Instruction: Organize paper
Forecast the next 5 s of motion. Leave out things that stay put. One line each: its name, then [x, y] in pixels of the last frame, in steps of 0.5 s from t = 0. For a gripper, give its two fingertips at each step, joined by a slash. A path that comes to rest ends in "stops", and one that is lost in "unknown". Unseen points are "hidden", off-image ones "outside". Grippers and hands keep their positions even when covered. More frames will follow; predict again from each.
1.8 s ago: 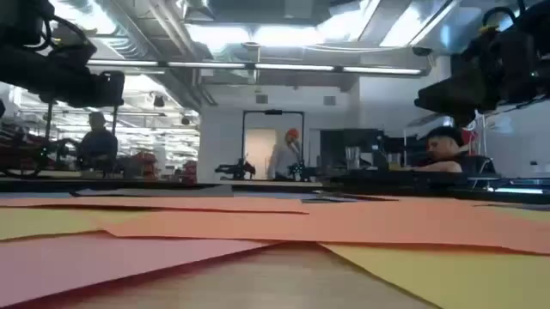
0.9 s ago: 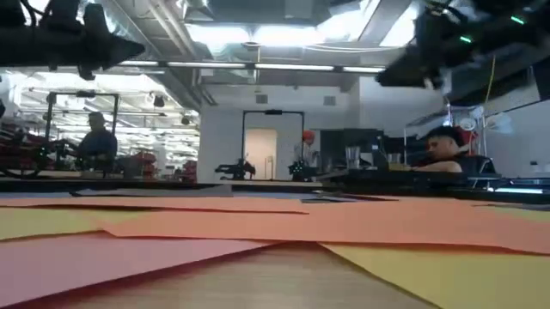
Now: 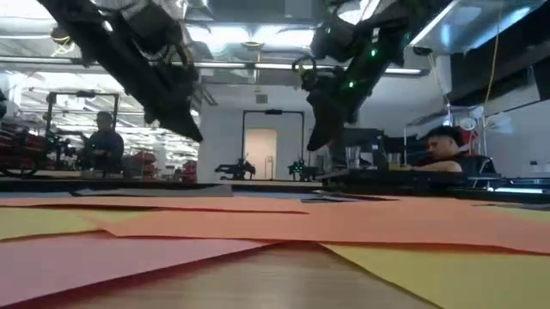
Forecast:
orange paper sheet: [404, 204] [404, 204] [411, 203] [416, 203] [417, 203] [412, 203] [402, 203] [395, 203] stops
large orange paper sheet: [331, 226] [331, 226] [316, 227] [309, 231] [308, 232] stops
torn orange paper sheet: [159, 203] [159, 203] [163, 203] [167, 211] stops
yellow paper sheet: [468, 262] [468, 262] [447, 265] [433, 268] stops
blue paper sheet: [271, 197] [271, 197] [268, 197] [265, 197] [265, 197] [263, 197] [260, 197] stops
left gripper: [202, 141]/[202, 141] [199, 178]/[199, 178] [172, 191]/[172, 191] [161, 191]/[161, 191] [194, 155]/[194, 155] [230, 133]/[230, 133] [254, 146]/[254, 146] [268, 161]/[268, 161] [273, 170]/[278, 168] [280, 169]/[294, 160] [288, 197]/[303, 184]
right gripper: [309, 149]/[309, 149] [280, 187]/[280, 187] [297, 198]/[297, 198] [311, 181]/[311, 181] [361, 174]/[361, 174] [398, 173]/[398, 173] [400, 175]/[400, 175] [373, 165]/[373, 165] [344, 150]/[344, 150] [375, 147]/[375, 147] [380, 135]/[380, 135]

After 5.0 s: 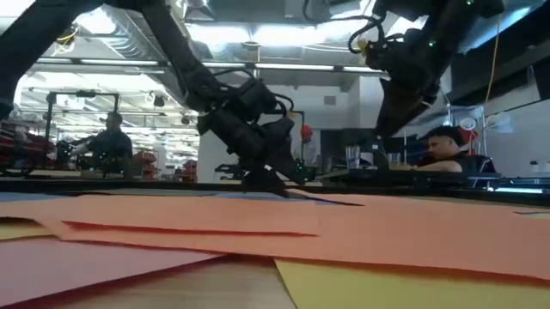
orange paper sheet: [396, 204] [382, 196] [299, 125] [222, 78] [169, 128] [120, 142] [95, 150] [112, 167] [110, 194] [108, 220] [107, 237]
torn orange paper sheet: [165, 214] [156, 221] [132, 218] [109, 217] [93, 221] [90, 221] [90, 221] [86, 225] hidden hidden hidden
left gripper: [288, 197]/[303, 184] [301, 185]/[302, 182] outside outside outside outside outside outside outside outside outside
right gripper: [380, 135]/[380, 135] [383, 132]/[383, 132] [432, 137]/[432, 137] [473, 146]/[473, 146] [486, 168]/[486, 168] [454, 176]/[454, 176] [441, 168]/[441, 168] [410, 164]/[410, 164] [408, 152]/[408, 152] [406, 141]/[406, 141] [410, 154]/[410, 154]

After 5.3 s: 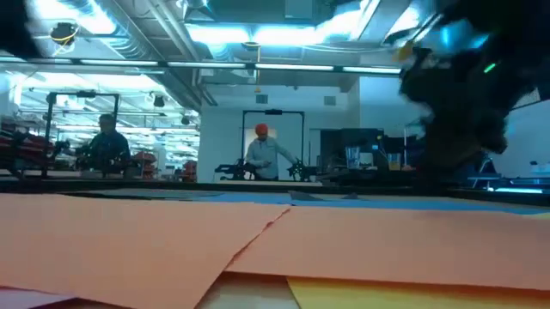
orange paper sheet: [107, 239] [107, 239] [107, 239] [105, 239] [102, 239] [101, 239] [103, 238] [93, 239] [75, 241] [60, 243] [60, 243]
large orange paper sheet: [299, 241] [299, 241] [299, 241] [297, 242] [296, 244] [296, 244] [297, 243] [295, 246] [288, 251] [284, 256] [284, 256]
blue paper sheet: [417, 204] [423, 204] [438, 203] [429, 203] [419, 203] stops
blue paper sheet: [258, 197] [258, 197] [258, 197] [258, 197] [258, 197] [258, 197] [258, 197] [254, 198] [246, 200] [241, 201] [241, 201]
left gripper: [34, 58]/[38, 57] [180, 127]/[187, 124] [206, 163]/[215, 158] [230, 159]/[239, 154] [253, 154]/[262, 149] [292, 167]/[300, 163] [303, 192]/[311, 188] [301, 196]/[309, 193] [295, 194]/[303, 191] [293, 191]/[301, 188] [306, 187]/[312, 183]
right gripper: [418, 184]/[418, 184] [431, 203]/[431, 203] [463, 205]/[463, 205] [452, 199]/[452, 199] [441, 193]/[441, 193] [466, 191]/[466, 191] [486, 204]/[486, 204] [477, 205]/[477, 205] [458, 196]/[458, 196] [449, 191]/[449, 190] [478, 200]/[478, 197]

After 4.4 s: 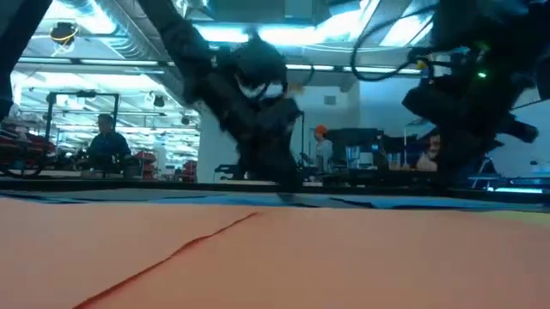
orange paper sheet: [60, 243] [60, 243] [60, 243] [60, 243] [57, 243] [57, 243] [57, 243] [39, 245] stops
large orange paper sheet: [284, 256] [284, 256] [284, 256] [284, 256] [281, 256] [281, 256] [281, 256] [271, 258] stops
blue paper sheet: [421, 203] [421, 203] [421, 203] [404, 195] [412, 198] [419, 200] [425, 203] [421, 191] [425, 203] [425, 203] [434, 204]
left gripper: [290, 192]/[299, 189] [303, 188]/[310, 184] [316, 183]/[321, 179] [311, 194]/[321, 179] [309, 163]/[317, 160] [312, 181]/[320, 178] [315, 198]/[323, 196] [342, 203]/[350, 198] [355, 162]/[365, 155] [354, 165]/[363, 160] [340, 163]/[347, 159]
right gripper: [443, 189]/[443, 189] [472, 198]/[472, 195] [502, 207]/[502, 202] [464, 205]/[467, 200] [517, 197]/[517, 192] [502, 201]/[503, 197] [487, 206]/[489, 201] [460, 197]/[460, 192] [451, 184]/[451, 180] [428, 203]/[428, 199] [414, 167]/[414, 165]

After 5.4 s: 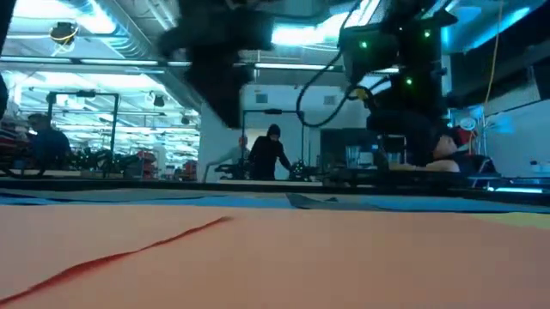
blue paper sheet: [434, 204] [443, 204] [449, 197] [446, 198] stops
left gripper: [232, 128]/[239, 126] [152, 140]/[162, 136] [153, 139]/[164, 135] [154, 139]/[165, 135] [151, 139]/[162, 135] [148, 140]/[159, 136] [150, 139]/[161, 136] [153, 138]/[164, 135] [157, 138]/[166, 134] [180, 117]/[188, 114] [198, 119]/[206, 115]
right gripper: [418, 166]/[418, 163] [433, 204]/[433, 199] [447, 202]/[445, 198] [429, 200]/[428, 197] [420, 200]/[420, 197] [427, 199]/[427, 196] [417, 193]/[417, 190] [417, 196]/[417, 193] [416, 199]/[416, 196] [405, 177]/[405, 175] [374, 160]/[374, 159]

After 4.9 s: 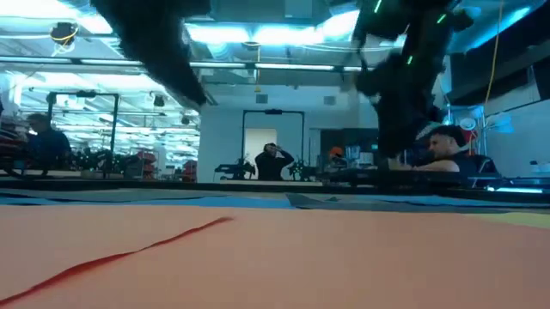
blue paper sheet: [241, 203] [241, 203] [241, 203] [241, 203] [241, 203] [273, 185] [305, 168] [337, 150] [374, 165] [410, 179] [447, 193]
left gripper: [198, 105]/[205, 101] [198, 175]/[208, 172] [189, 173]/[198, 167] [164, 176]/[174, 172] [157, 171]/[166, 167] stops
right gripper: [387, 157]/[387, 155] [321, 172]/[325, 172] [286, 192]/[290, 191] [302, 203]/[306, 197] [286, 197]/[290, 196] [320, 169]/[323, 167] [354, 140]/[356, 138] [388, 112]/[389, 110] [424, 134]/[424, 132] [460, 156]/[459, 154] [497, 179]/[493, 177]

